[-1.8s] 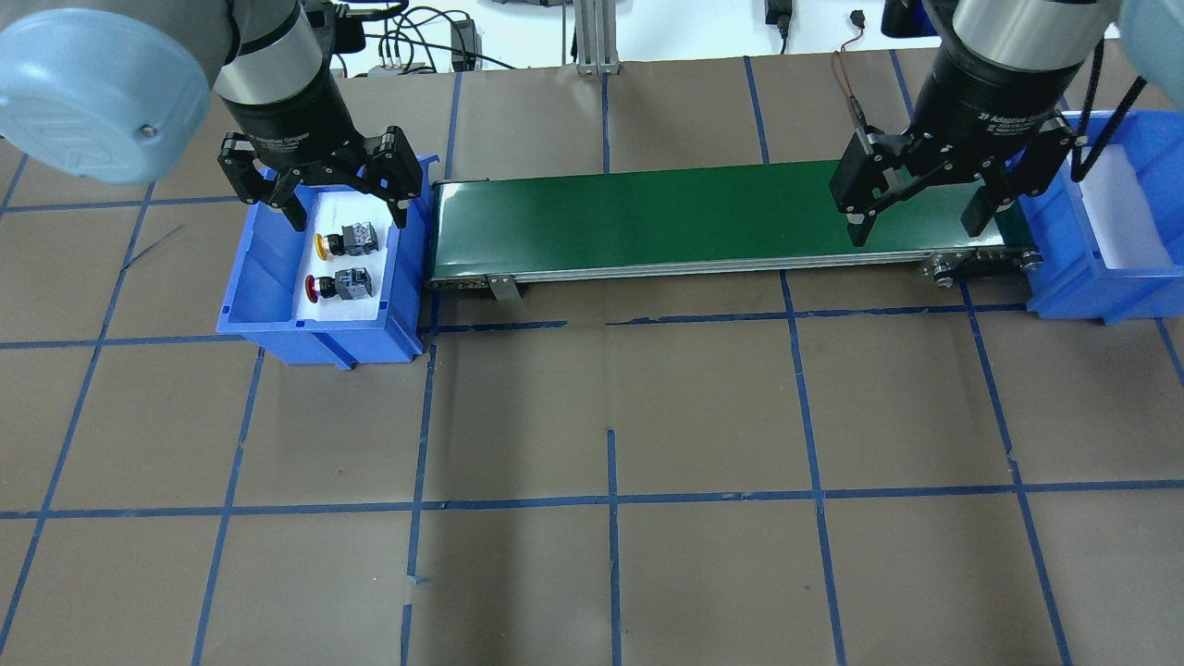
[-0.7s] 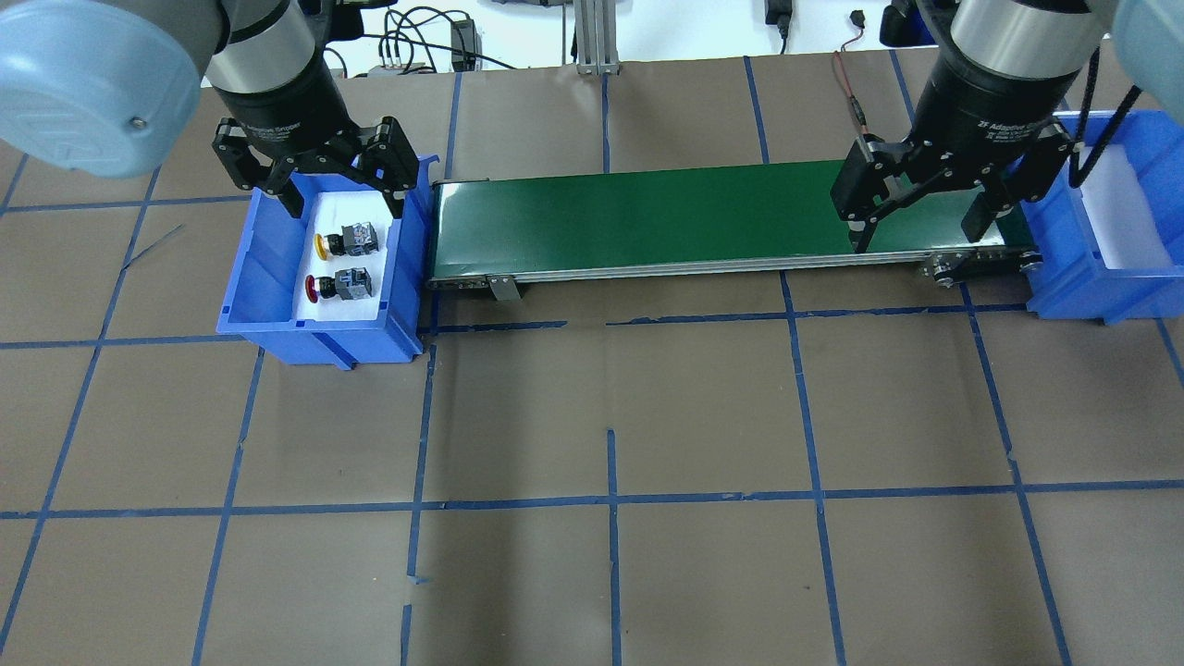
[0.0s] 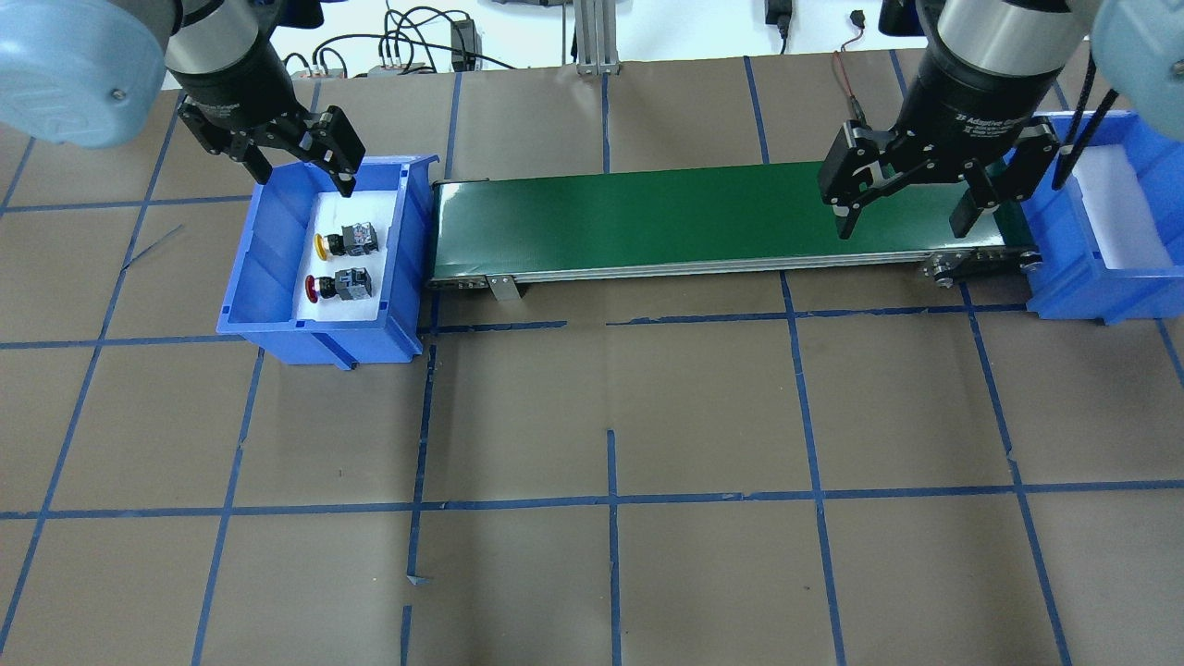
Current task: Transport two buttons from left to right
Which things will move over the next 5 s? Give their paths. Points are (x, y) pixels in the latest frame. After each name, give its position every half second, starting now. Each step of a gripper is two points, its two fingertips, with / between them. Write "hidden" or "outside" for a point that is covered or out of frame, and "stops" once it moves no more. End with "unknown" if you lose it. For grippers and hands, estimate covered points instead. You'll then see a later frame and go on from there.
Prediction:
red push button: (339, 285) (339, 285) (339, 285) (339, 285) (339, 285) (339, 285) (339, 285) (339, 285) (339, 288) (330, 255) (326, 221)
robot's left gripper: (267, 179)/(347, 186) (273, 192)/(325, 229) (319, 216)/(339, 262) (338, 245)/(348, 288) (344, 264)/(354, 301) (346, 268)/(353, 297) (345, 267)/(353, 298) (349, 265)/(357, 297) (356, 274)/(360, 292) (352, 242)/(359, 259) (334, 186)/(349, 200)
robot's right gripper: (849, 232)/(954, 228) (815, 208)/(916, 213) (796, 212)/(896, 215) (796, 215)/(896, 215) (797, 215)/(897, 215) (796, 223)/(895, 223) (796, 227)/(895, 227) (797, 233)/(896, 233) stops

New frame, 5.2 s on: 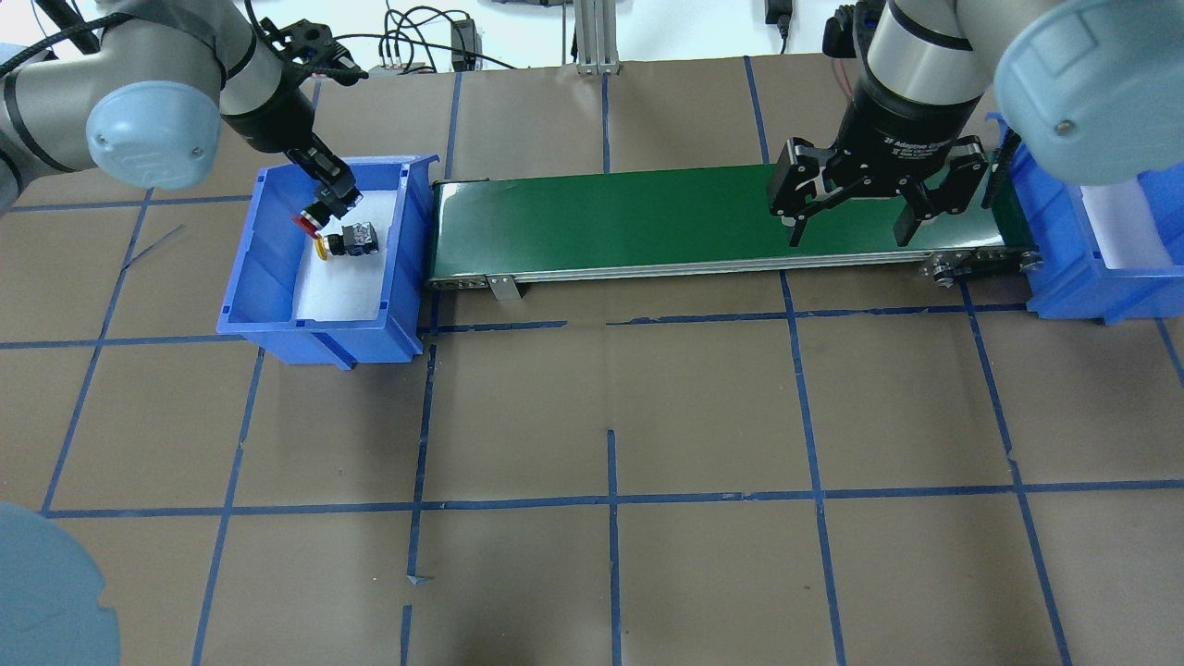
red push button: (326, 209) (449, 202) (495, 212) (516, 226) (530, 231) (537, 230) (547, 229) (553, 229) (564, 228) (570, 228) (584, 228)
robot's left gripper: (348, 179)/(368, 190) (434, 177)/(458, 179) (492, 199)/(515, 198) (502, 208)/(525, 207) (510, 208)/(535, 207) (472, 184)/(538, 183) (348, 153)/(415, 164) (311, 157)/(358, 185) (343, 190)/(360, 232) (347, 215)/(357, 257) (356, 232)/(362, 255)

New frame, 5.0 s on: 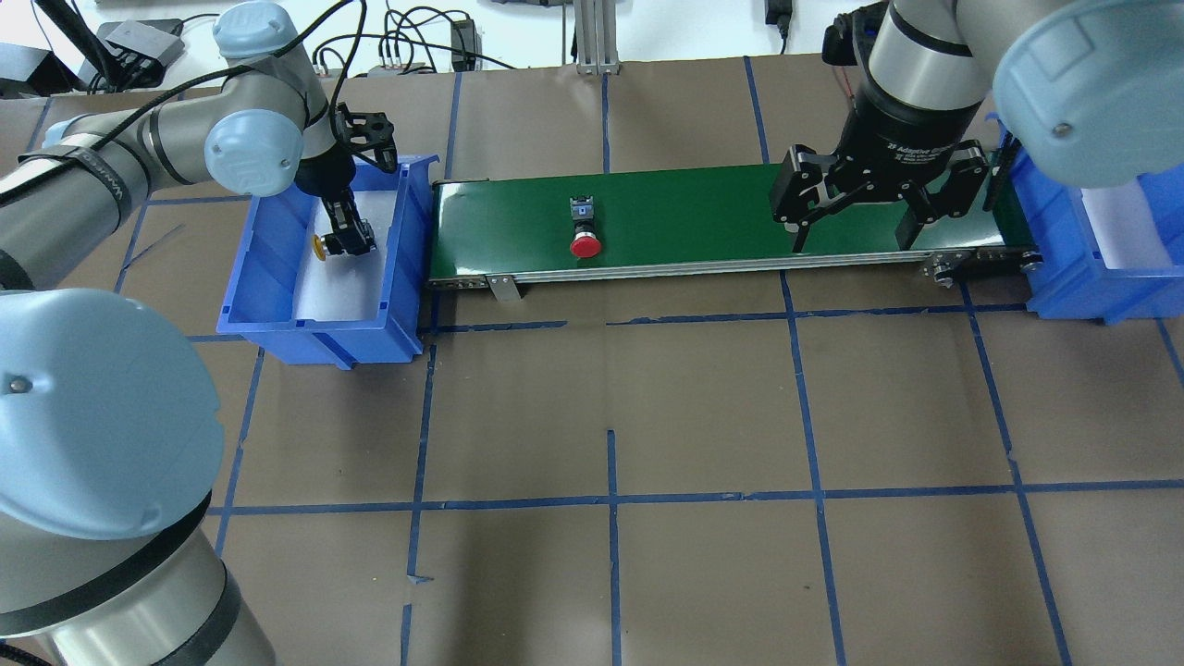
red push button: (585, 228) (592, 228) (602, 228) (610, 227) (622, 226) (633, 225) (644, 224) (648, 224) (659, 224) (670, 223) (681, 223)
yellow push button: (344, 240) (335, 212) (376, 188) (435, 195) (474, 211) (506, 224) (516, 224) (520, 224) (531, 224) (542, 223) (553, 223)
robot's left gripper: (356, 232)/(362, 253) (333, 191)/(349, 209) (374, 167)/(404, 173) (465, 193)/(495, 194) (486, 210)/(516, 211) (448, 175)/(516, 177) (352, 188)/(437, 195) (303, 208)/(392, 211) stops

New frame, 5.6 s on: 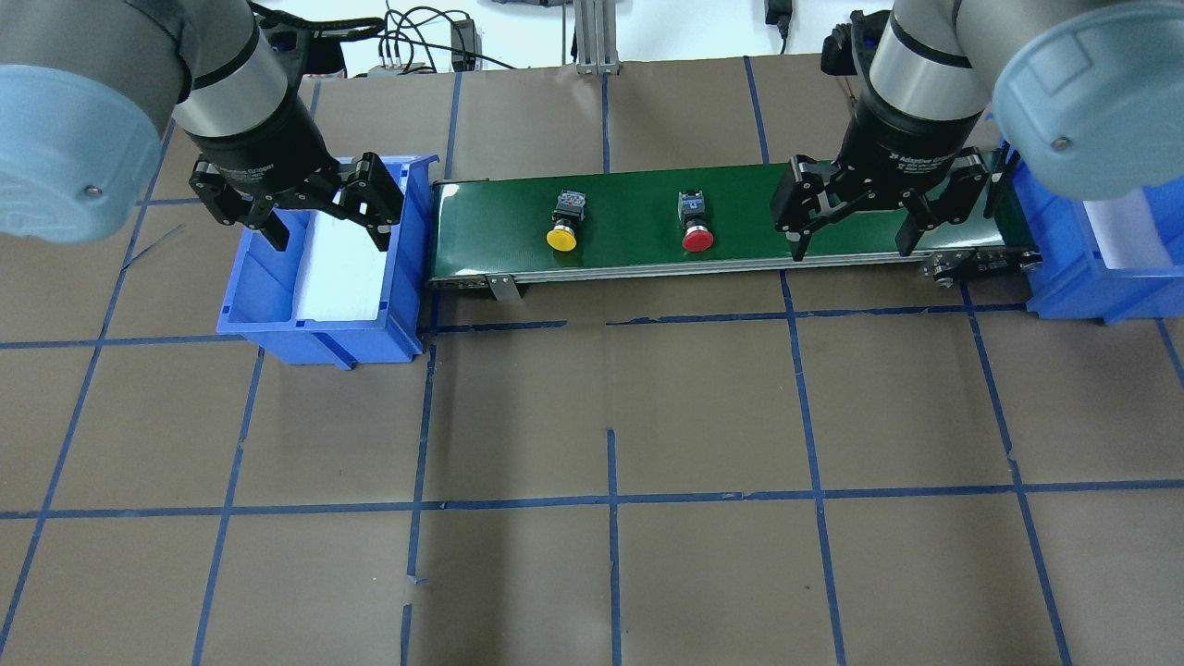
red push button: (694, 222) (703, 221) (713, 221) (723, 220) (733, 220) (742, 219) (752, 218) (763, 218) (771, 216) (805, 201) (891, 155)
yellow push button: (566, 222) (575, 221) (584, 221) (593, 220) (603, 218) (613, 218) (623, 218) (633, 218) (641, 216) (650, 216) (662, 216)
robot's right gripper: (802, 252)/(899, 248) (801, 250)/(898, 246) (801, 250)/(898, 246) (800, 249)/(897, 245) (791, 235)/(882, 231) (766, 221)/(845, 218) (749, 226)/(819, 224) (744, 224)/(812, 222) (746, 229)/(809, 227) (777, 214)/(801, 212) (868, 165)/(893, 163)

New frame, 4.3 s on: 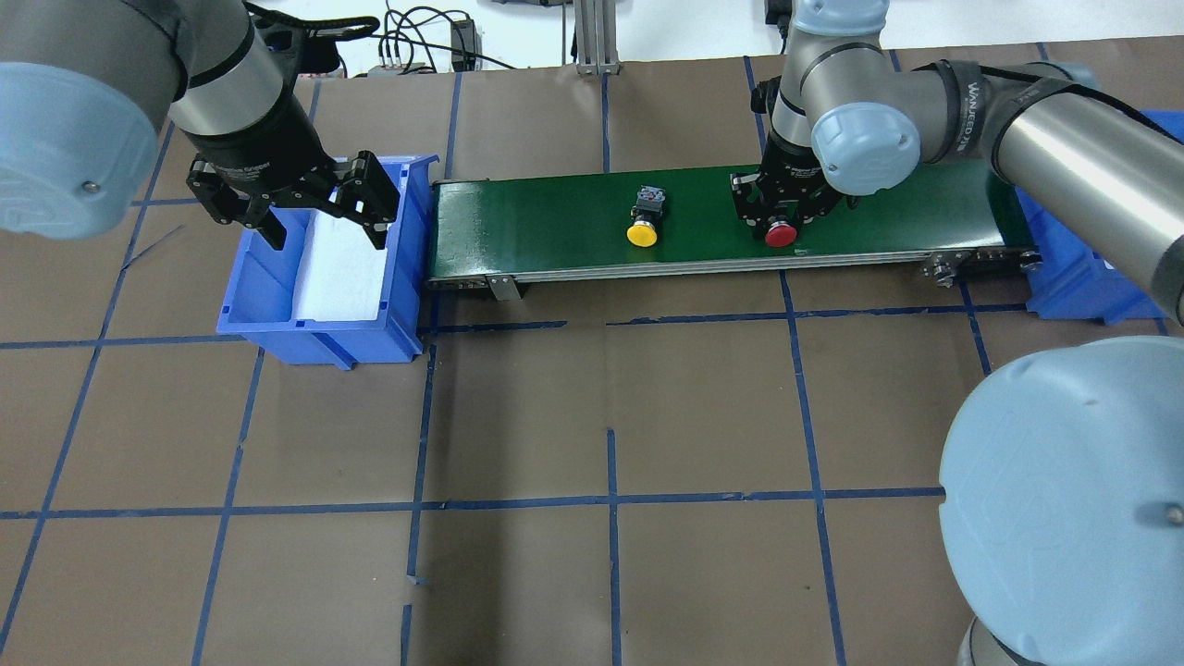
red push button: (779, 216) (860, 169) (960, 128) (1123, 139) (1138, 168) (1124, 194) (1108, 216) (1110, 216) (1110, 216) (1110, 216) hidden
yellow push button: (646, 216) (659, 216) (668, 215) (678, 215) (688, 215) (698, 214) (708, 213) (719, 213) (729, 211) (737, 211) (748, 211)
robot's right gripper: (763, 226)/(796, 225) (832, 182)/(857, 179) (956, 130)/(983, 126) (1108, 137)/(1135, 132) (1135, 175)/(1160, 171) (1113, 191)/(1137, 188) (1107, 189)/(1144, 184) (1115, 142)/(1175, 130) (941, 124)/(1014, 105) (783, 164)/(853, 153) (726, 178)/(794, 176)

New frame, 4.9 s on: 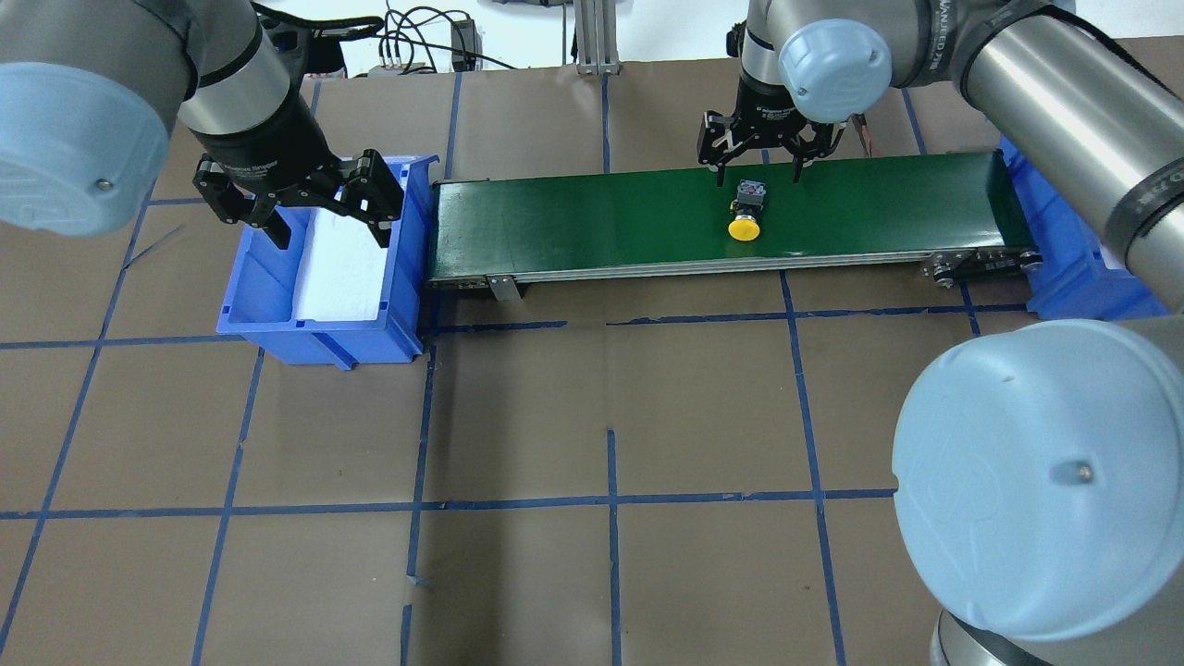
yellow push button: (747, 211) (752, 211) (769, 205) (834, 187) (947, 157) (1061, 126) (1127, 129) (1121, 149) (1107, 161) (1093, 170) (1081, 175)
robot's right gripper: (732, 176)/(800, 171) (735, 185)/(794, 185) (759, 191)/(799, 192) (786, 168)/(816, 168) (901, 125)/(934, 123) (1043, 96)/(1076, 90) (1103, 102)/(1135, 95) (1106, 127)/(1136, 120) (1085, 142)/(1113, 137) (1074, 150)/(1101, 145) (1068, 138)/(1113, 131)

